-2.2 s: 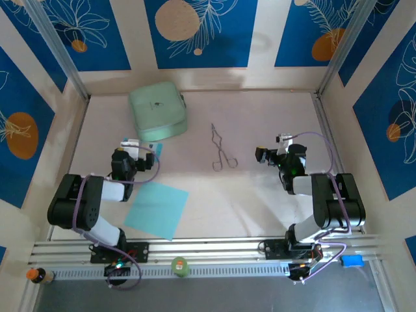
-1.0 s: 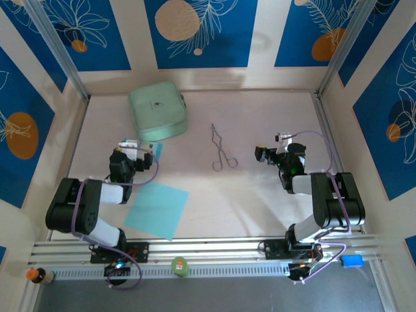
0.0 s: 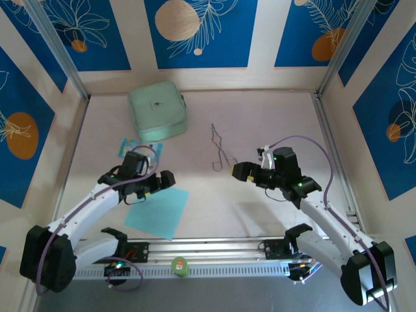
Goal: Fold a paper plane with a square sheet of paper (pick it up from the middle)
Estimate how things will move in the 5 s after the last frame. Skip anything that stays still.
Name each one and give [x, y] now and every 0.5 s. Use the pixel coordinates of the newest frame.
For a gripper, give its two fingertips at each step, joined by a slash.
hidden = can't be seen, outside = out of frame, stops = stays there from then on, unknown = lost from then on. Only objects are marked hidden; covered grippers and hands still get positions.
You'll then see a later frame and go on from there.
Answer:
light blue square paper: [157, 209] [161, 208] [171, 204] [179, 202] [181, 202] [186, 201] [192, 201] [198, 201] stops
robot's left gripper: [153, 190]/[172, 182] [154, 206]/[174, 197] [171, 199]/[189, 188] [176, 188]/[197, 186] [173, 198]/[195, 202] [186, 198]/[208, 197] [187, 193]/[210, 195] [186, 196]/[209, 199] [188, 196]/[210, 199] [189, 196]/[211, 200] [192, 196]/[210, 199]
robot's right gripper: [233, 170]/[247, 175] [231, 178]/[247, 185] [233, 180]/[249, 189] [238, 182]/[254, 192] [236, 181]/[252, 191] [239, 184]/[256, 195] [243, 179]/[257, 191] [236, 186]/[252, 197] stops

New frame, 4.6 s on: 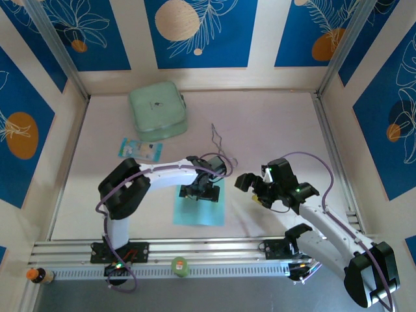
light blue square paper: [200, 201] [200, 201] [203, 198] [224, 193] [219, 198] [216, 201] [212, 202] stops
robot's left gripper: [189, 196]/[211, 200] [193, 196]/[209, 199] [200, 191]/[209, 192] [218, 190]/[225, 189] [212, 194]/[219, 192] [206, 198]/[217, 196] [197, 197]/[209, 196] stops
robot's right gripper: [237, 185]/[253, 196] [239, 185]/[255, 197] [241, 185]/[258, 197] [242, 181]/[258, 194] [240, 180]/[255, 192] [234, 182]/[250, 194] [233, 185]/[249, 196] [230, 185]/[247, 197] [230, 186]/[246, 197] [229, 187]/[245, 198] [229, 189]/[241, 197]

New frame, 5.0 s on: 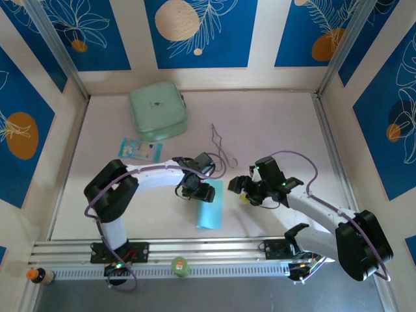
robot's left gripper: [195, 196]/[208, 199] [195, 196]/[208, 199] [195, 196]/[208, 199] [195, 196]/[209, 198] [197, 196]/[211, 195] [199, 197]/[208, 195] stops
robot's right gripper: [229, 189]/[241, 197] [225, 203]/[226, 203] [221, 205]/[221, 205] [219, 203]/[219, 203] [223, 202]/[223, 202] [223, 202]/[223, 202] [223, 202]/[223, 202] [234, 181]/[237, 183] [243, 188]/[245, 191] [241, 191]/[244, 193] [240, 192]/[243, 194]

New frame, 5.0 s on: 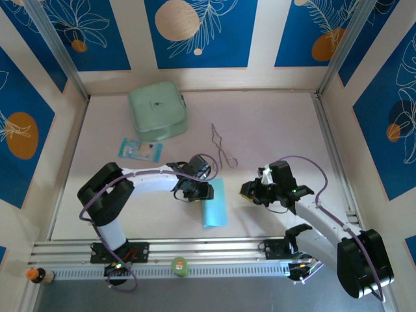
robot's right gripper: [240, 192]/[243, 194] [239, 192]/[242, 194] [238, 194]/[241, 196] [232, 198]/[234, 199] [228, 196]/[228, 196] stops

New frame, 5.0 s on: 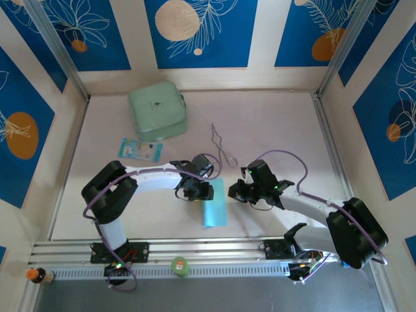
robot's left gripper: [200, 198]/[209, 198] [200, 198]/[209, 198] [200, 198]/[208, 198] [200, 198]/[209, 198] [201, 197]/[210, 197] [208, 185]/[208, 185] [212, 192]/[212, 192] [205, 198]/[205, 198] [209, 191]/[209, 191] [208, 191]/[208, 191] [208, 186]/[208, 186]
robot's right gripper: [229, 194]/[229, 194] [227, 197]/[227, 197] [225, 197]/[225, 197] [218, 198]/[218, 198] stops

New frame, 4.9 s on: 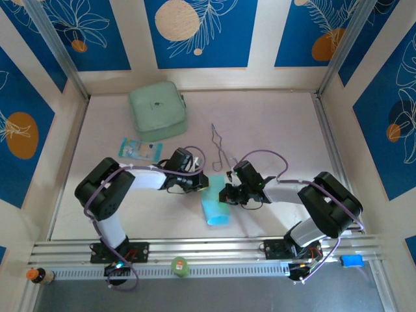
robot's left gripper: [209, 186]/[209, 186] [207, 186]/[207, 186] [204, 180]/[204, 180] [202, 178]/[202, 178] [197, 172]/[197, 172] [208, 193]/[208, 193] [209, 199]/[209, 199] [204, 203]/[204, 203] [209, 203]/[209, 203] [205, 209]/[205, 209] [209, 206]/[209, 206]

